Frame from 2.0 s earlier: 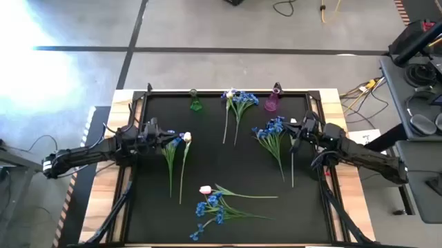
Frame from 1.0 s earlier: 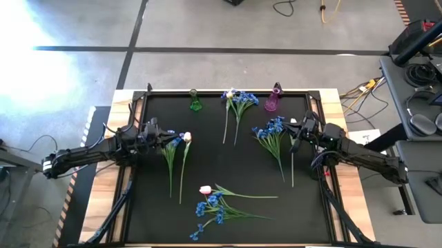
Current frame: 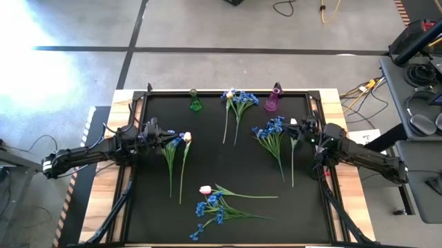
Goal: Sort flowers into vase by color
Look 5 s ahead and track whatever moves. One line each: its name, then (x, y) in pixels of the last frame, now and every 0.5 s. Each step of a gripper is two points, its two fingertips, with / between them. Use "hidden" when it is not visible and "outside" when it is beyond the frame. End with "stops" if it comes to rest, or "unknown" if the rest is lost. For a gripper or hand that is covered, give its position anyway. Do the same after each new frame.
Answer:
blue flower bunch: (271, 138) (271, 138) (271, 138) (271, 138) (271, 138) (272, 138) (272, 138) (260, 130) (247, 97) (241, 94) (241, 111)
robot's right gripper: (279, 127)/(279, 127) (280, 124)/(280, 124) (283, 141)/(285, 140) (279, 149)/(287, 148) (274, 156)/(282, 154) (272, 156)/(280, 154) (275, 155)/(278, 154) (264, 149)/(265, 148) (250, 97)/(251, 96) (251, 113)/(252, 112) (258, 135)/(260, 134)

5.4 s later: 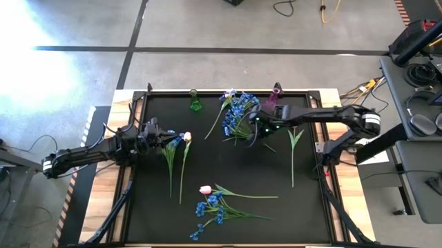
blue flower bunch: (241, 125) (240, 123) (240, 121) (248, 99) (263, 65) (272, 47) (272, 51) (273, 55) (277, 62) (279, 71) (281, 81)
robot's right gripper: (250, 139)/(255, 133) (246, 140)/(252, 133) (247, 137)/(248, 135) (244, 109)/(244, 108) (264, 63)/(264, 63) (269, 64)/(269, 63) (270, 66)/(271, 66) (269, 70)/(272, 69) (273, 74)/(275, 73) (274, 77)/(280, 75) (280, 83)/(287, 80)

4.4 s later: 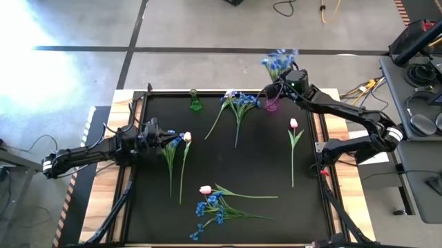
blue flower bunch: (279, 68) (280, 81) (283, 83) stops
blue flower bunch: (241, 110) (241, 110) (241, 110) (241, 110) (241, 110) (241, 110) (241, 110) (241, 110) (241, 110) (239, 110) (230, 105)
robot's left gripper: (178, 136)/(178, 136) (178, 136)/(178, 136) (178, 136)/(178, 136) (177, 131)/(177, 131) (170, 114)/(170, 114) (165, 108)/(165, 108) (169, 114)/(169, 114) (171, 116)/(171, 116) stops
robot's right gripper: (273, 77)/(278, 74) (279, 82)/(286, 80) (282, 82)/(288, 79) (282, 82)/(286, 79) (263, 97)/(263, 96) (248, 105)/(248, 105) (227, 133)/(227, 133) (227, 126)/(231, 125) (234, 117)/(242, 115) (234, 123)/(241, 122) (232, 117)/(232, 116)

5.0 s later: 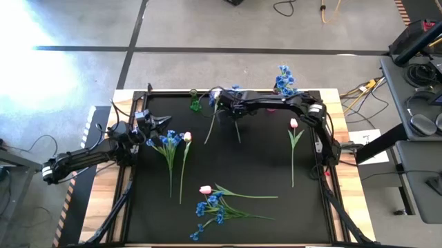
blue flower bunch: (230, 105) (233, 68) (262, 45) (246, 62) (261, 58) (270, 47) (267, 44) (267, 42) (268, 37) stops
robot's left gripper: (173, 118)/(173, 118) (173, 118)/(173, 118) (172, 115)/(172, 115) (190, 107)/(190, 107) (236, 86)/(236, 86) (262, 70)/(261, 71) (262, 69)/(260, 74) (263, 69)/(262, 71) (264, 61)/(264, 62) (261, 59)/(261, 59) (268, 61)/(268, 61)
robot's right gripper: (232, 117)/(232, 116) (237, 86)/(237, 86) (260, 65)/(260, 65) (240, 84)/(240, 83) (252, 81)/(252, 80) (261, 67)/(261, 66) (263, 62)/(263, 62) (260, 62)/(261, 62) (265, 60)/(268, 57) (294, 59)/(297, 54) (297, 57)/(297, 57)

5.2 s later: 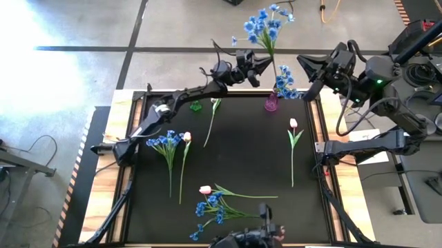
blue flower bunch: (265, 34) (269, 42) (274, 49) (277, 55) (277, 60) (276, 67) (276, 71) (275, 73) stops
robot's left gripper: (273, 57)/(273, 57) (275, 65)/(275, 65) (276, 72)/(276, 72) (277, 75)/(277, 75) (278, 78)/(278, 78) (278, 77)/(279, 80) (277, 78)/(277, 80) (277, 79)/(278, 82) (277, 79)/(277, 84) (265, 87)/(267, 92) (257, 80)/(257, 86)

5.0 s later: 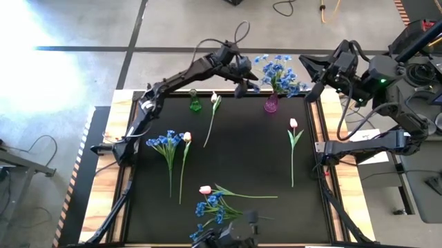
robot's left gripper: (257, 80)/(257, 86) (251, 84)/(252, 88) (249, 97)/(249, 101) (231, 102)/(233, 106) (219, 116)/(221, 117) (194, 112)/(194, 112) (188, 115)/(188, 115) (182, 117)/(182, 117) stops
robot's right gripper: (300, 57)/(300, 57) (294, 63)/(294, 63) (293, 64)/(293, 64) (287, 65)/(287, 65) (274, 69)/(274, 68) (259, 92)/(259, 92) (242, 142)/(242, 141) (242, 200)/(244, 191) (240, 223)/(242, 210) (233, 220)/(234, 210) (226, 205)/(227, 205)

